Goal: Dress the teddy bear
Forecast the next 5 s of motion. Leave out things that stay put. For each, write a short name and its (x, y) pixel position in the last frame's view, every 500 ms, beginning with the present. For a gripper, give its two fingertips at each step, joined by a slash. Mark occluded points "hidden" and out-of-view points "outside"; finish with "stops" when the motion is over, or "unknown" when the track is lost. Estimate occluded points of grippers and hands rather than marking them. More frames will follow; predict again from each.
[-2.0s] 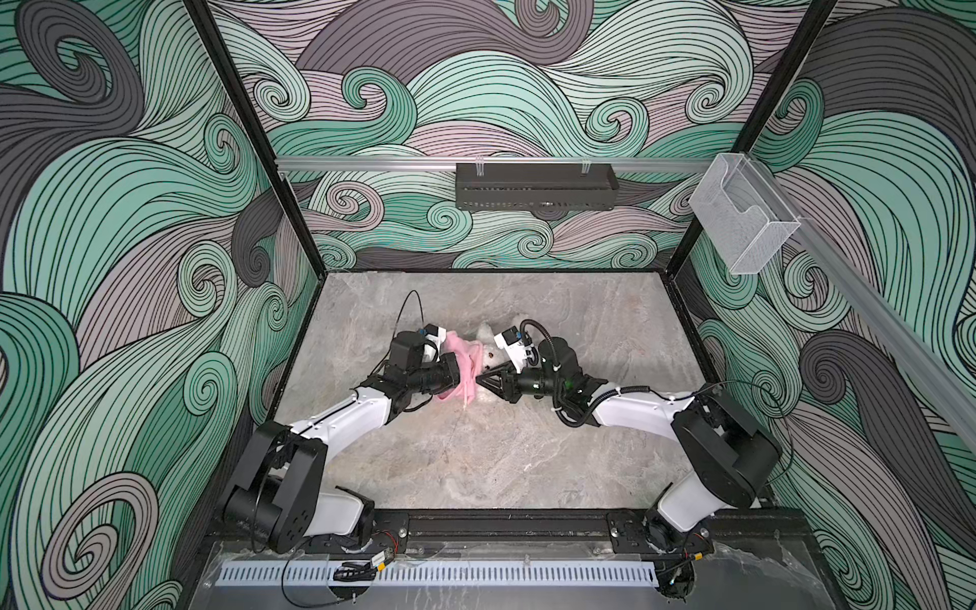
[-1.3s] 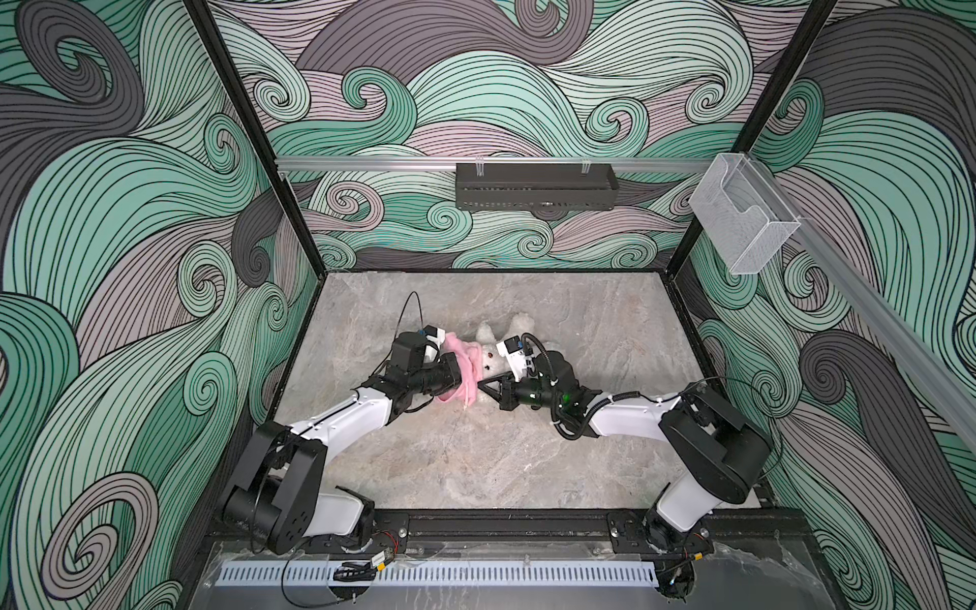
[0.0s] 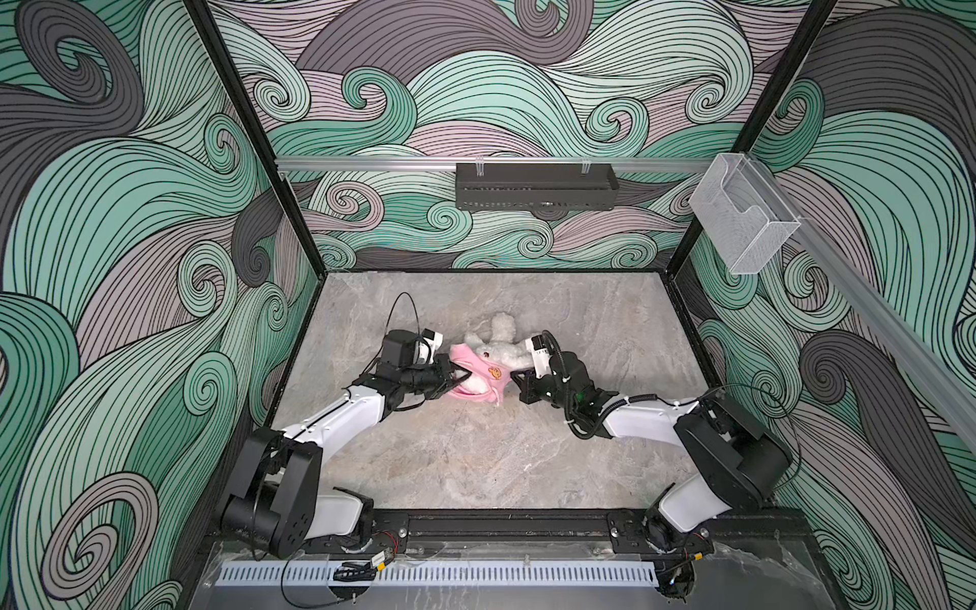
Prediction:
white teddy bear: (499, 354) (503, 351) (507, 360) (509, 367) (512, 370) (517, 376) (518, 375) (499, 348) (500, 353) (500, 355) (509, 355)
pink doll hoodie: (479, 377) (474, 369) (480, 371) (483, 373) (487, 375) (497, 373) (502, 369) (488, 354) (489, 358) (490, 360) (498, 362)
robot's left gripper: (469, 374)/(470, 374) (472, 367)/(473, 367) (479, 367)/(480, 368) (480, 372)/(481, 373) (481, 375)/(482, 376) (487, 375)/(487, 376) (480, 377)/(481, 378) (474, 353)/(475, 353) stops
robot's right gripper: (513, 373)/(514, 373) (522, 364)/(530, 360) (501, 346)/(506, 346) (490, 357)/(496, 358) (492, 364)/(495, 364) (526, 362)/(526, 362) (543, 360)/(543, 361) (520, 358)/(529, 353) (510, 395)/(516, 390) (504, 381)/(508, 376) (539, 370)/(540, 370)

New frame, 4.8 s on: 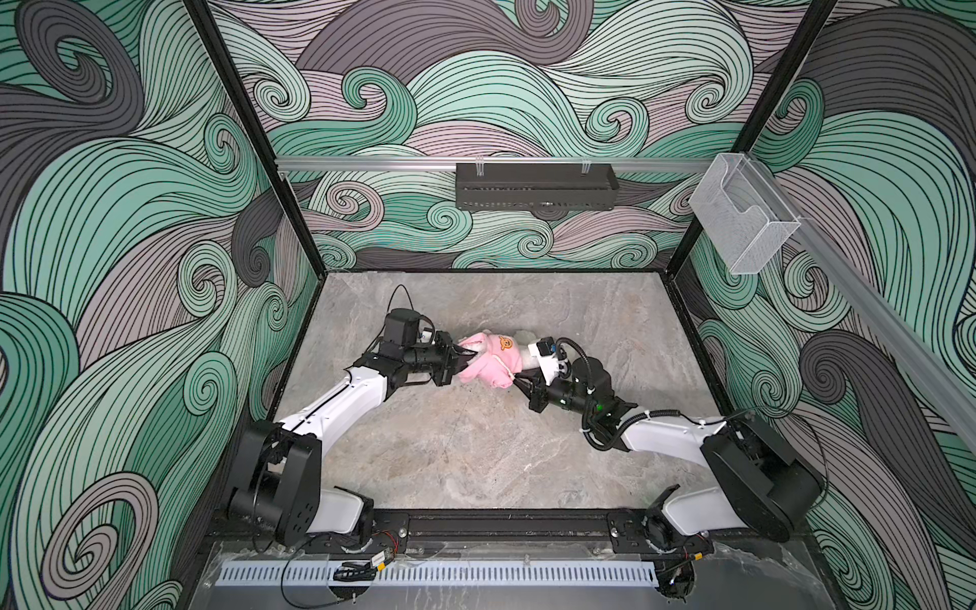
white teddy bear: (500, 355) (520, 354) (519, 358) (525, 371) (529, 376) (528, 374) (528, 374) (531, 377) (535, 381) (535, 384) (535, 389)
pink doll hoodie: (491, 360) (506, 364) (505, 368) (507, 370) (510, 369) (511, 369) (515, 370) (523, 374) (526, 376) stops
robot's left gripper: (478, 358)/(479, 357) (472, 364)/(472, 363) (486, 367)/(487, 366) (489, 374)/(489, 375) (491, 372)/(491, 373) (491, 373)/(491, 374) (492, 376)/(492, 377) stops
robot's right gripper: (509, 376)/(510, 375) (556, 373)/(557, 373) (555, 384)/(563, 383) (533, 344)/(539, 344) (537, 361)/(543, 363) (530, 369)/(535, 370) (525, 361)/(526, 362) (565, 366)/(565, 366) (555, 360)/(566, 361) (516, 356)/(532, 345) (513, 357)/(513, 356)

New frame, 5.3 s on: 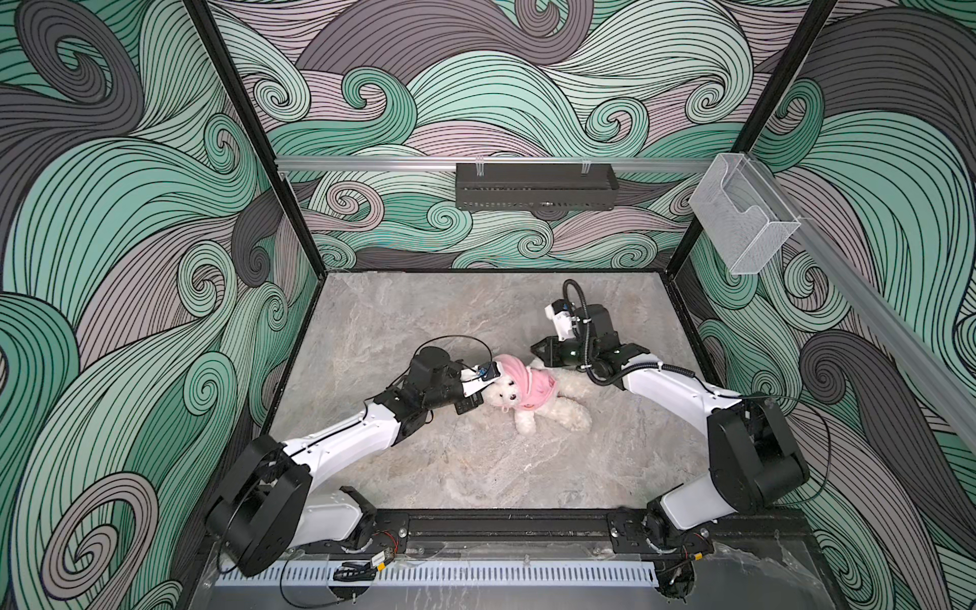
white teddy bear: (535, 396) (532, 396) (532, 396) (531, 395) (529, 393) (511, 376) (480, 345) (484, 347) (488, 349) (493, 353) (503, 365)
pink doll hoodie: (528, 383) (523, 384) (521, 386) (518, 386) (522, 387) (508, 378) (475, 354) (482, 357) (488, 359) (495, 363) (505, 369)
robot's left gripper: (494, 377)/(494, 378) (488, 382)/(489, 383) (489, 383)/(489, 384) (489, 381)/(489, 382) (490, 379)/(491, 381) (482, 373)/(483, 374) (466, 354)/(467, 353) (475, 357)/(476, 356) (475, 361)/(476, 360) (474, 355)/(475, 354) (492, 364)/(495, 359)
robot's right gripper: (530, 350)/(532, 350) (530, 345)/(544, 339) (502, 382)/(516, 367) (503, 368)/(510, 363) (512, 362)/(515, 361) (518, 357)/(529, 353) (490, 384)/(504, 371) (485, 382)/(493, 379) (501, 377)/(502, 377) (533, 387)/(545, 383) (552, 336)/(559, 338)

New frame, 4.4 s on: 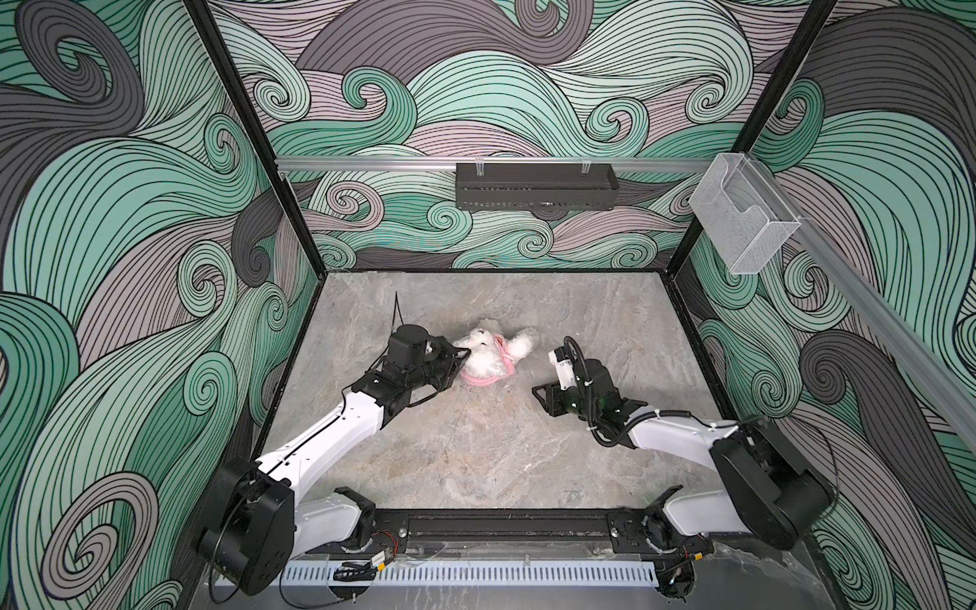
white teddy bear: (491, 351) (501, 362) (511, 374) (518, 382) (519, 376) (523, 355) (526, 349) (527, 349) (527, 350) (530, 354) (533, 356)
pink doll hoodie: (493, 361) (503, 368) (514, 374) (519, 379) (513, 377) (510, 359) (511, 353) (513, 353) (519, 361) (526, 369) (534, 373)
robot's left gripper: (470, 354)/(470, 353) (495, 359)/(497, 357) (485, 373)/(504, 357) (487, 384)/(509, 374) (492, 374)/(493, 373) (488, 352)/(488, 350) (491, 353)/(492, 351) (494, 353)/(496, 351) (488, 362)/(490, 360) (488, 368)/(491, 367) (487, 371)/(490, 371)
robot's right gripper: (533, 391)/(544, 389) (557, 329)/(566, 330) (541, 362)/(546, 363) (539, 362)/(545, 363) (553, 360)/(568, 356) (538, 398)/(542, 394) (523, 381)/(526, 377) (517, 375)/(521, 370) (544, 362)/(544, 362) (554, 365)/(555, 365) (553, 366)/(553, 365)

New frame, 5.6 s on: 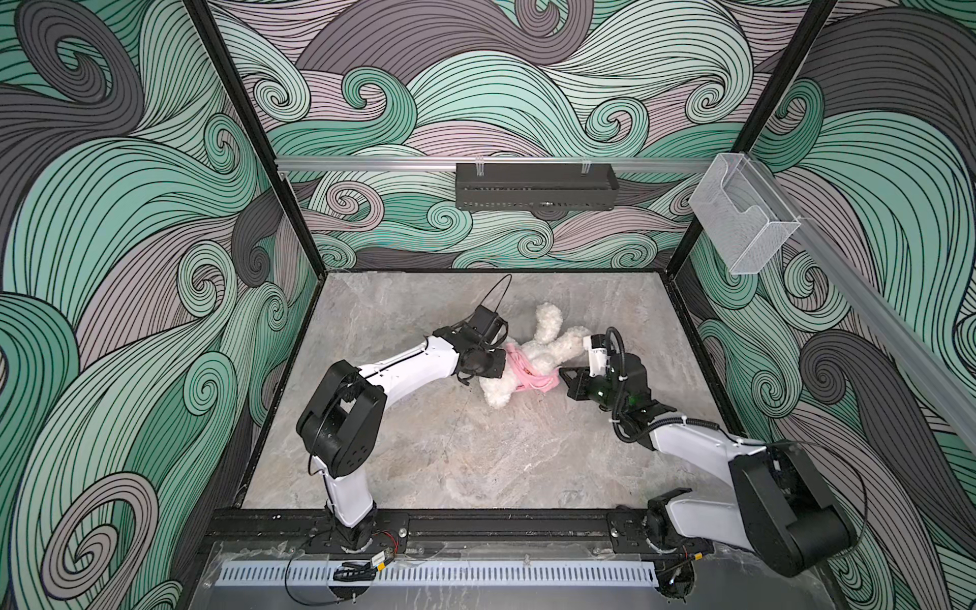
white teddy bear: (531, 357) (524, 364) (518, 371) (514, 372) (534, 379) (543, 383) (546, 386) (548, 390) (532, 388) (509, 360) (518, 357)
pink doll hoodie: (529, 371) (520, 370) (510, 369) (506, 369) (528, 372) (538, 375) (541, 376) (544, 378) (527, 379) (501, 359) (507, 362)
robot's left gripper: (493, 366)/(496, 367) (485, 360)/(488, 361) (487, 355)/(490, 356) (490, 358)/(492, 359) (494, 365)/(496, 366) (504, 368)/(506, 371) (519, 375)/(520, 378) (512, 378)/(513, 381) (495, 377)/(497, 378) (475, 362)/(477, 360) (482, 360)/(484, 358)
robot's right gripper: (562, 370)/(562, 370) (547, 348)/(552, 347) (523, 360)/(527, 362) (515, 354)/(518, 355) (548, 358)/(548, 359) (563, 355)/(563, 356) (560, 348)/(561, 348) (577, 369)/(577, 369) (585, 341)/(593, 346) (528, 384)/(537, 375) (520, 389)/(523, 385)

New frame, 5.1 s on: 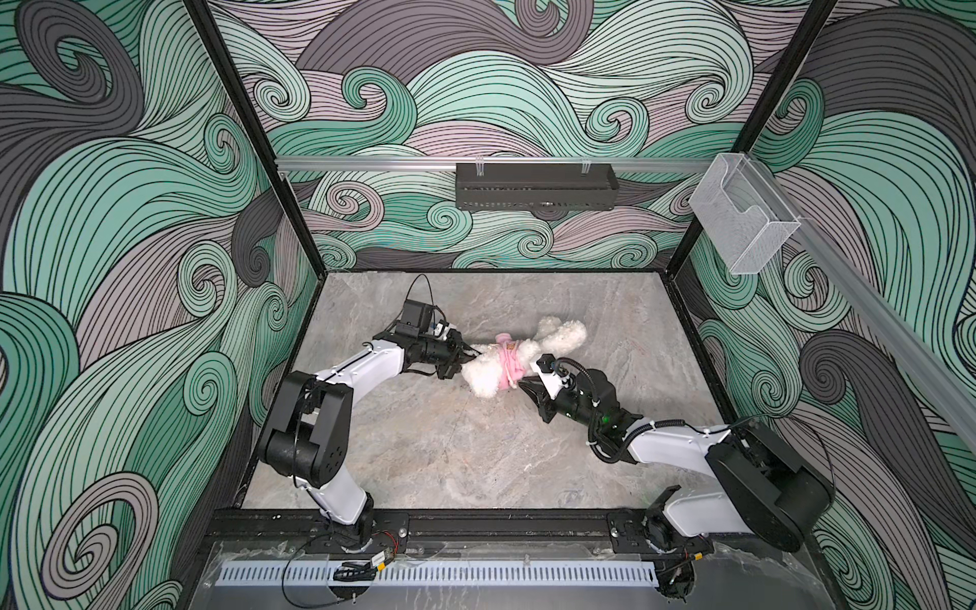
white teddy bear: (520, 357) (519, 356) (518, 348) (522, 352) (525, 357) (536, 359) (533, 364) (518, 370) (517, 373) stops
pink doll hoodie: (508, 363) (509, 362) (513, 358) (523, 364) (522, 370) (535, 372) (535, 372) (518, 370) (517, 371) (518, 373) (526, 377)
robot's right gripper: (519, 385)/(522, 381) (515, 378)/(519, 374) (525, 364)/(525, 364) (549, 357)/(550, 357) (555, 365)/(556, 365) (570, 363)/(571, 363) (566, 372)/(567, 372) (543, 354)/(550, 352) (525, 362)/(533, 362) (541, 366)/(542, 366) (569, 362)/(573, 364)

